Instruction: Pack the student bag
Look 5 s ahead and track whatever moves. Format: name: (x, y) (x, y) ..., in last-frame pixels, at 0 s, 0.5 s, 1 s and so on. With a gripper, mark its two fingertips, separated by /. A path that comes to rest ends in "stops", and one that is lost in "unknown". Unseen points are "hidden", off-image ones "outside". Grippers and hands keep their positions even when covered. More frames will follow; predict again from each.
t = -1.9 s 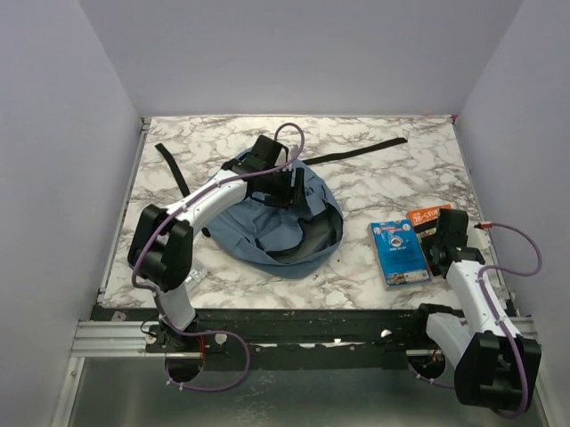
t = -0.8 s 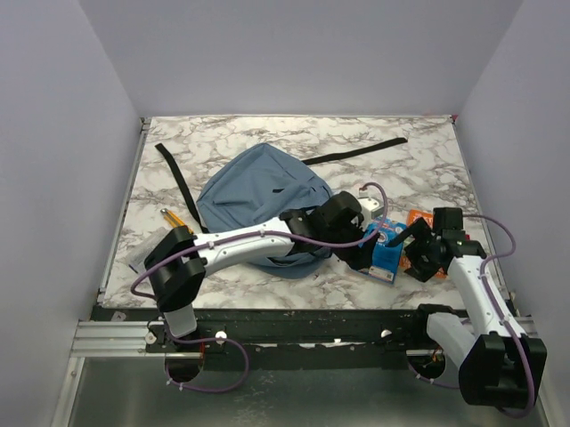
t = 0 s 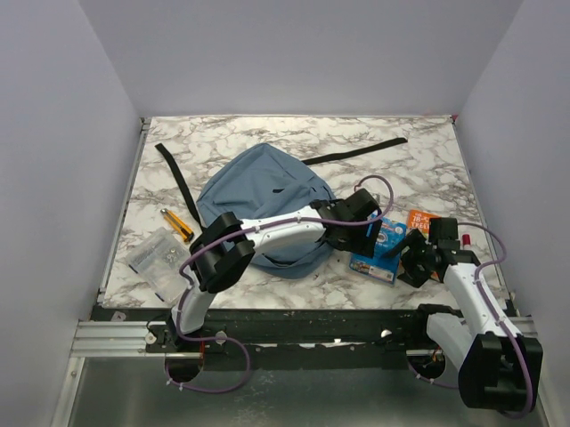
blue book: (379, 248) (378, 247) (378, 245) (379, 244) (365, 236) (365, 227) (376, 201) (364, 183) (325, 181) (321, 159) (317, 160)
robot's left gripper: (350, 250)/(371, 256) (350, 253)/(368, 255) (355, 251)/(359, 251) (360, 245)/(360, 245) (350, 231)/(350, 231) (351, 229)/(351, 229) (337, 225)/(351, 221) (311, 200)/(328, 201) (308, 200)/(317, 196) (289, 190)/(298, 184) (281, 183)/(288, 178)
robot's right gripper: (384, 256)/(398, 276) (385, 259)/(394, 272) (384, 260)/(392, 271) (380, 250)/(395, 269) (372, 240)/(383, 263) (370, 241)/(370, 249) (391, 202)/(392, 204) (388, 188)/(390, 189) (342, 183)/(344, 184) (339, 164)/(339, 165) (334, 165)/(335, 166)

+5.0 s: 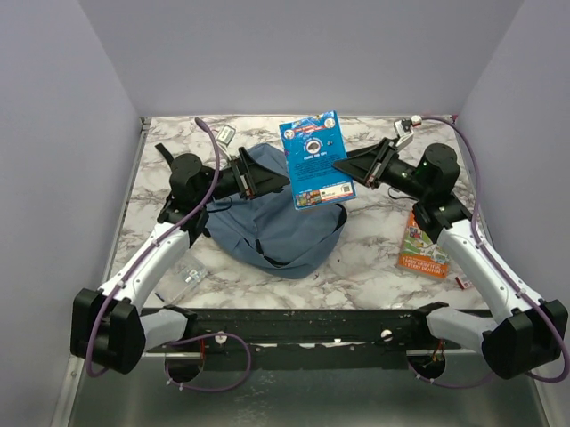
blue book: (317, 160) (310, 155) (304, 160) (294, 162) (288, 165) (332, 175) (376, 186) (399, 193) (404, 198) (384, 209) (353, 223)
robot's left gripper: (281, 183)/(288, 178) (289, 179)/(291, 176) (292, 177)/(292, 174) (285, 179)/(284, 177) (284, 179)/(284, 178) (294, 200)/(297, 196) (305, 221)/(328, 227) (324, 205)/(355, 209) (319, 214)/(345, 219) (327, 219)/(332, 221) (322, 211)/(322, 211)
robot's right gripper: (334, 164)/(335, 166) (328, 158)/(328, 159) (321, 163)/(321, 164) (305, 183)/(306, 195) (301, 182)/(296, 192) (324, 191)/(326, 194) (381, 205)/(387, 207) (395, 219)/(401, 221) (399, 221)/(404, 223) (385, 228)/(390, 230) (352, 241)/(356, 242)

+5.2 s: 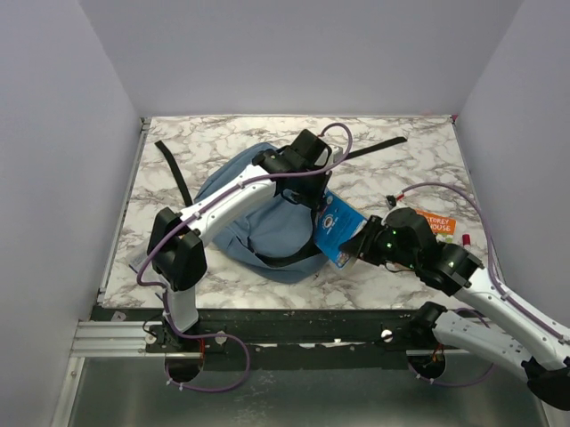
blue book: (340, 229) (328, 235) (317, 237) (307, 236) (294, 227) (279, 218) (278, 218) hidden hidden hidden hidden
robot's left gripper: (321, 209)/(321, 209) (311, 208)/(324, 215) (294, 221)/(305, 228) (288, 201)/(288, 201) (289, 198)/(289, 198) (289, 195)/(289, 195) (289, 196)/(289, 196) (291, 197)/(291, 197) (288, 196)/(288, 196) (291, 198)/(291, 198) (293, 199)/(293, 199)
robot's right gripper: (341, 247)/(345, 249) (321, 252)/(324, 255) (318, 249)/(320, 251) (312, 251)/(314, 255) (297, 235)/(298, 238) (271, 216)/(274, 221) (280, 226)/(293, 241) (278, 228)/(281, 233) (277, 217)/(285, 224) (316, 220)/(330, 224) (398, 186)/(424, 205)

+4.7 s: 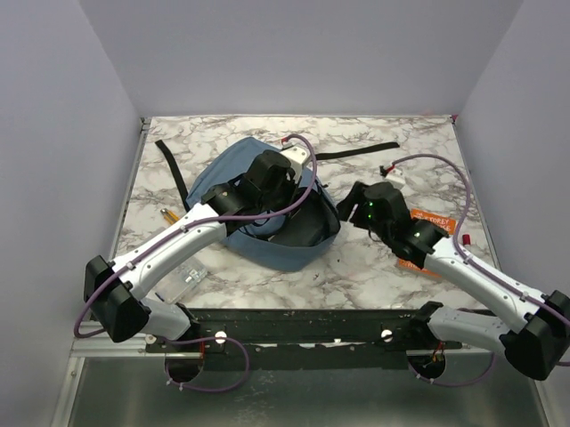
orange Treehouse book: (427, 243) (427, 243) (427, 243) (420, 240) (401, 236) (382, 234) (380, 234) (378, 235) (370, 235) (364, 234) (362, 233)
robot's left gripper: (292, 198)/(292, 198) (294, 200)/(294, 200) (297, 202)/(297, 202) (300, 205)/(300, 205) (305, 215)/(305, 215) (293, 255)/(293, 255) (331, 215)/(351, 220) (353, 239)/(375, 233) (343, 248)/(365, 243) stops
robot's right gripper: (340, 204)/(359, 210) (438, 198)/(456, 223) (440, 220)/(454, 247) (430, 224)/(445, 248) (407, 220)/(424, 237) (383, 217)/(401, 229) (380, 216)/(398, 229) (383, 224)/(397, 236) (380, 225)/(393, 236) (378, 228)/(382, 233) (376, 234)/(376, 234)

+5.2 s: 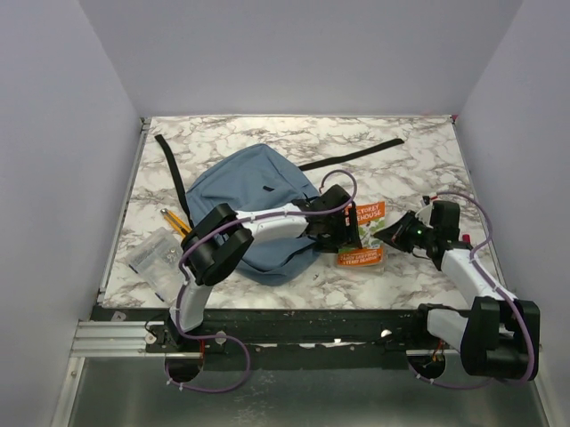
orange Treehouse book: (362, 235) (374, 222) (367, 187) (362, 188) (356, 189) (346, 189) (327, 181) (308, 172) (293, 166) (296, 173) (318, 181)
robot's left gripper: (339, 251)/(361, 247) (348, 222)/(369, 222) (317, 203)/(333, 198) (336, 208)/(341, 199) (343, 204)/(344, 198) (328, 202)/(328, 199) (293, 185)/(294, 183) (285, 181)/(285, 177) (284, 184)/(284, 181) (284, 185)/(284, 181) (291, 210)/(294, 204)
robot's right gripper: (376, 235)/(376, 235) (385, 218)/(385, 218) (381, 184)/(381, 184) (378, 178)/(378, 178) (377, 180)/(377, 180) (373, 187)/(375, 193) (354, 206)/(358, 219) (304, 201)/(302, 216) (307, 181)/(304, 193) (304, 183)/(304, 187) (327, 190)/(329, 194)

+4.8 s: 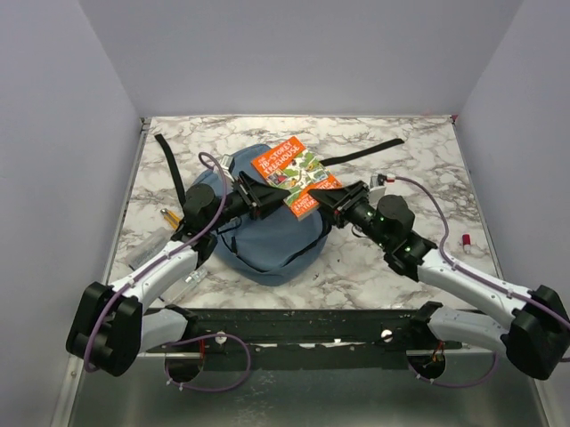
orange Treehouse book: (297, 177) (360, 188) (371, 199) (373, 209) (349, 224) (319, 243) (300, 237) (285, 221) (274, 224) (272, 229) hidden
robot's left gripper: (288, 196)/(289, 191) (302, 230)/(316, 232) (297, 245)/(311, 253) (290, 240)/(301, 247) (288, 223)/(288, 223) (277, 191)/(277, 191) (274, 191)/(274, 191) (278, 195)/(278, 195) (277, 193)/(277, 193) (280, 196)/(280, 196) (281, 196)/(281, 196)
robot's right gripper: (312, 190)/(312, 194) (365, 198)/(370, 202) (390, 212)/(395, 216) (382, 222)/(387, 225) (362, 234)/(367, 237) (335, 246)/(338, 250) (313, 251)/(316, 255) (292, 221)/(294, 225) (274, 222)/(278, 227) (274, 236)/(286, 247) (265, 230)/(268, 233)

